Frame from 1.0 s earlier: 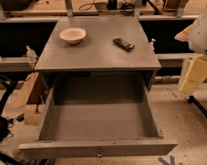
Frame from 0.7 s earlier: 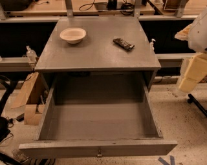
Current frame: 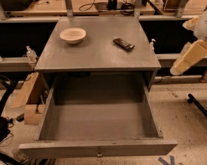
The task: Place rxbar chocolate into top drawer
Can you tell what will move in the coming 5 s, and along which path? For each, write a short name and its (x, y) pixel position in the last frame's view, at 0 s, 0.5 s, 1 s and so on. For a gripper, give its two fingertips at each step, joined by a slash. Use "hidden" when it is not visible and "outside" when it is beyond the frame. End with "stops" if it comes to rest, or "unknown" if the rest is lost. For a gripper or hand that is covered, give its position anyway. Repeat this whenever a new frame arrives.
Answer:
robot gripper with yellow fingers: (173, 72)/(173, 66) (168, 59)/(169, 55) (163, 53)/(165, 50) (158, 51)/(160, 47) (153, 48)/(155, 44) (143, 42)/(145, 38) (133, 35)/(136, 32) (125, 40)/(128, 36) (118, 46)/(123, 41) (117, 47)/(124, 41) (117, 47)/(125, 40)

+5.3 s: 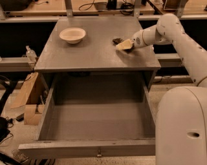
black chocolate RXBAR: (124, 44) (125, 44) (126, 43) (124, 43) (127, 38) (132, 32) (132, 44) (126, 71) (119, 89) (118, 90) (116, 92)
robot gripper with yellow fingers: (116, 48)/(126, 40) (121, 46)/(127, 40) (123, 45)/(127, 40) (120, 45)/(125, 40) (123, 39)/(129, 34) (128, 34)/(134, 27) (128, 46)/(135, 37) (121, 73)/(126, 63) (115, 92)/(119, 82) (114, 93)/(118, 84) (113, 94)/(116, 86)

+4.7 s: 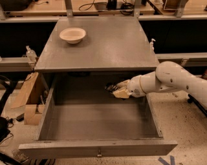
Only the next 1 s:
black chocolate RXBAR: (117, 91) (115, 95) (110, 107)
robot gripper with yellow fingers: (114, 93)/(117, 85) (112, 96)/(116, 86) (109, 101)/(115, 87)

